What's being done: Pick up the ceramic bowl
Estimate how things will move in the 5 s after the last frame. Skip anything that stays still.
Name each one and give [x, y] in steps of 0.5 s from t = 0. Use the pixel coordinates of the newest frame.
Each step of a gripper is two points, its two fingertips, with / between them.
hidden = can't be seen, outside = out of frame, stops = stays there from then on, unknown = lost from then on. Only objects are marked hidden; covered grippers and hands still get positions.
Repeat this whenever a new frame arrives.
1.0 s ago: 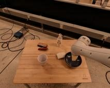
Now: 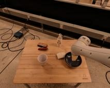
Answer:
robot's right gripper: [73, 60]/[71, 47] [73, 59]/[71, 47] [73, 59]/[71, 47] [73, 59]/[71, 47] [74, 59]/[72, 47] [78, 61]/[74, 49] [81, 62]/[77, 51] [82, 63]/[77, 52] [81, 65]/[77, 55] [81, 67]/[76, 56] [79, 64]/[77, 58]

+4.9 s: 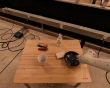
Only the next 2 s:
dark ceramic bowl: [72, 59] [75, 56] [77, 53] [75, 50] [75, 48]
robot's right gripper: [80, 65]/[76, 57] [78, 61]/[77, 59] [79, 60]/[79, 59] [78, 57]/[78, 56] [78, 55]/[78, 54]

